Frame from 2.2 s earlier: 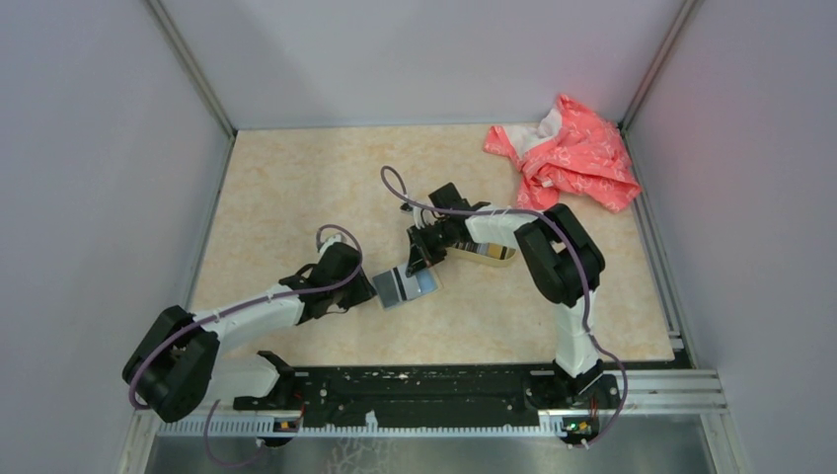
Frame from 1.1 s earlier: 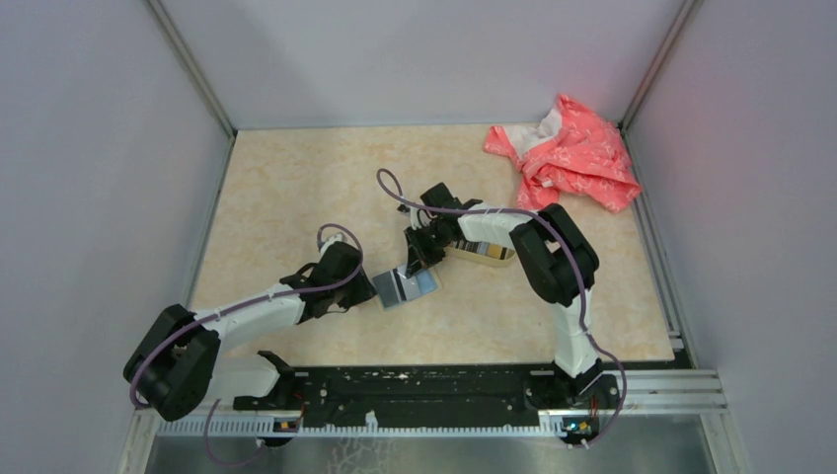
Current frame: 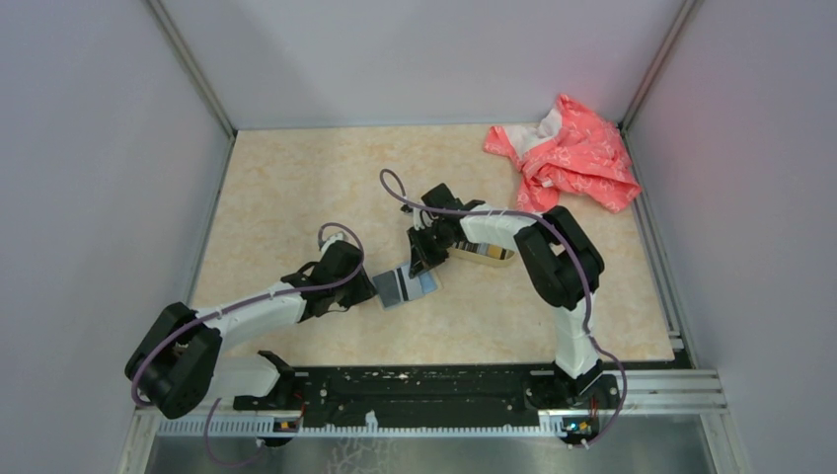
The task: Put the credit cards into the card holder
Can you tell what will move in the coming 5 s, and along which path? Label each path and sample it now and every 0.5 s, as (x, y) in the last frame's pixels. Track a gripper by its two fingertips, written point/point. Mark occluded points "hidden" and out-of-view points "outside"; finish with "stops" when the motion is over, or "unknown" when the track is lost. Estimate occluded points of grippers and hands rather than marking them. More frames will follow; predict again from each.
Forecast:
robot's left gripper: (366, 294)/(375, 290) (366, 293)/(375, 289) (366, 293)/(375, 289) (367, 293)/(376, 289) (367, 292)/(376, 288) (372, 289)/(381, 287) (416, 294)/(416, 294) (426, 282)/(426, 282) (423, 282)/(423, 282) (418, 285)/(418, 285) (400, 304)/(405, 302)
robot's right gripper: (412, 276)/(413, 276) (408, 277)/(409, 277) (406, 278)/(406, 278) (399, 281)/(405, 278) (395, 284)/(403, 279) stops

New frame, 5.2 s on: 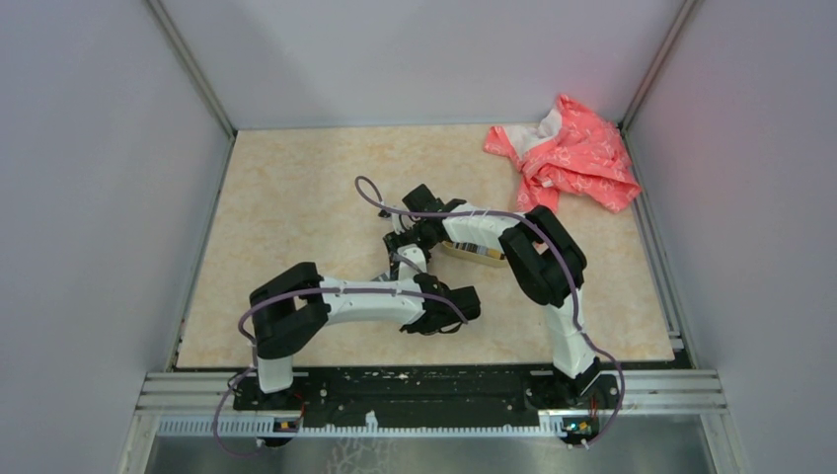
robot's left gripper: (404, 301)/(410, 299) (416, 291)/(417, 290) (415, 290)/(415, 290) (409, 286)/(412, 284) (400, 290)/(404, 288) (398, 288)/(408, 283) (376, 295)/(376, 295) (361, 304)/(361, 304) (369, 294)/(369, 294) (371, 295)/(372, 295) (357, 296)/(376, 295)
robot's right gripper: (392, 283)/(399, 279) (392, 283)/(399, 279) (392, 285)/(399, 280) (392, 285)/(399, 280) (393, 286)/(401, 281) (400, 277)/(405, 274) (406, 274)/(406, 273) (404, 280)/(404, 280) (395, 283)/(395, 283) (398, 277)/(398, 277) (409, 290)/(408, 282)

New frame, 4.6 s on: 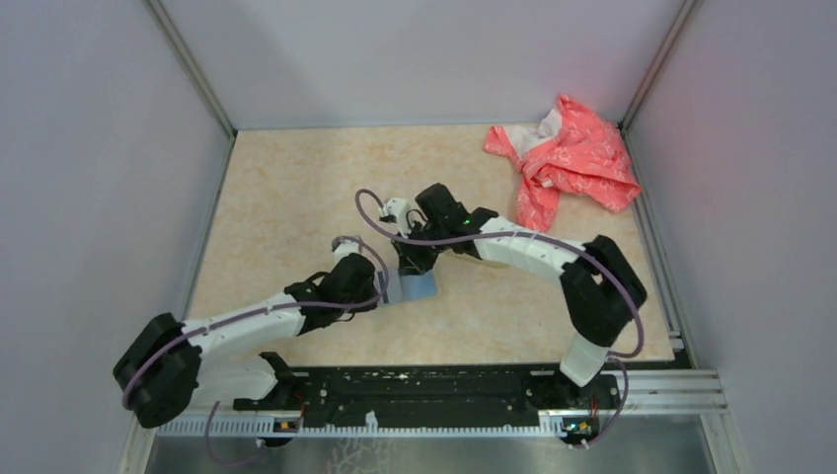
robot's left gripper: (370, 296)/(377, 295) (352, 298)/(369, 297) (347, 295)/(359, 293) (362, 290)/(370, 288) (354, 291)/(365, 289) (349, 288)/(365, 285) (356, 293)/(365, 290) (363, 289)/(363, 289) (365, 289)/(365, 289) (369, 290)/(369, 290) (372, 291)/(372, 291)
robot's right gripper: (399, 273)/(402, 268) (411, 292)/(410, 284) (413, 292)/(413, 285) (415, 284)/(415, 277) (417, 285)/(418, 278) (419, 283)/(420, 276) (419, 282)/(420, 276) (430, 269)/(432, 261) (431, 253)/(441, 216) (436, 273)/(449, 255) (433, 273)/(446, 266)

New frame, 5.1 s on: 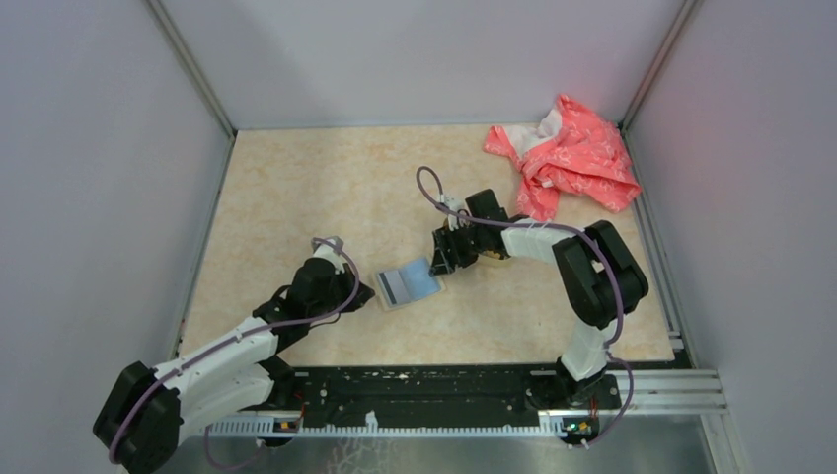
robot's left gripper: (372, 291)/(372, 291) (374, 296)/(374, 296) (375, 299)/(375, 299) (384, 296)/(384, 296) (387, 299)/(387, 299) (381, 301)/(381, 301) (384, 304)/(384, 304) (392, 300)/(392, 300) (393, 294)/(401, 292) (394, 282)/(398, 282) (392, 269)/(398, 270)
robot's right gripper: (431, 272)/(444, 266) (423, 276)/(434, 270) (416, 280)/(421, 278) (423, 275)/(423, 275) (414, 279)/(416, 275) (400, 312)/(405, 304) (408, 293)/(409, 292) (408, 295)/(408, 294) (411, 289)/(413, 287) (416, 283)/(419, 281) (409, 310)/(411, 308)

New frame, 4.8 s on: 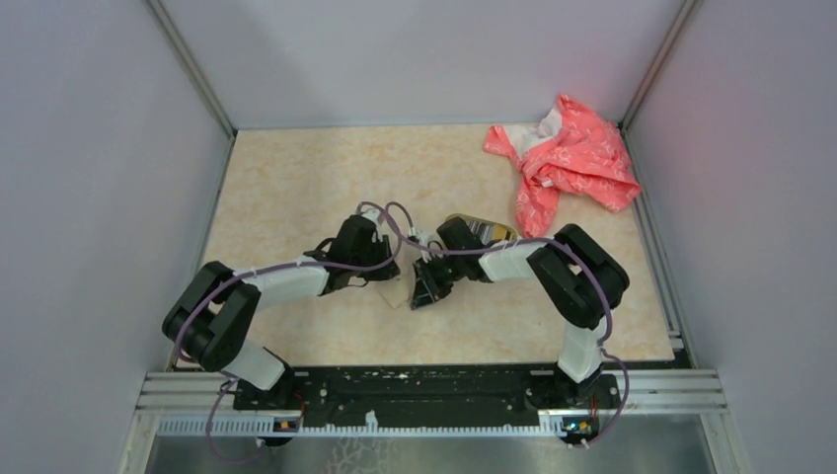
beige card holder with blue lining: (399, 288) (400, 285) (404, 284) (403, 284) (402, 285) (404, 285) (410, 297) (413, 305) stops
robot's left gripper: (394, 271)/(399, 271) (381, 253)/(393, 256) (384, 295)/(385, 295) (385, 299)/(386, 298) (383, 300)/(384, 299) (386, 300)/(388, 299) (400, 299)/(401, 299) stops
robot's right gripper: (411, 306)/(413, 304) (413, 288)/(415, 267) (415, 278)/(403, 252) (394, 270)/(388, 258) (388, 264)/(386, 260) (390, 267)/(390, 266) (405, 289)/(405, 288) (408, 293)/(407, 291) (409, 295)/(408, 291) stops

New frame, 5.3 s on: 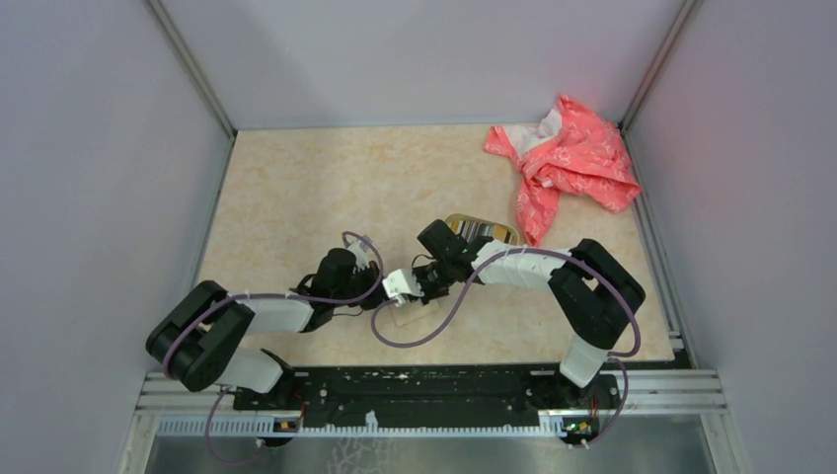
robot's left gripper: (403, 296)/(403, 296) (403, 296)/(403, 296) (403, 296)/(403, 296) (403, 296)/(403, 296) (403, 296)/(403, 296) (402, 297)/(402, 297) (399, 297)/(399, 297) (381, 299)/(381, 299) (371, 284)/(377, 284) (357, 256)/(376, 268) (356, 252)/(376, 266)
robot's right gripper: (414, 297)/(414, 297) (412, 296)/(411, 296) (412, 292)/(412, 292) (412, 297)/(412, 296) (412, 298)/(412, 297) (412, 299)/(412, 299) (411, 299)/(411, 298) (411, 299)/(411, 298) (425, 297)/(412, 266) (486, 210)/(518, 173) (487, 195)/(525, 171)

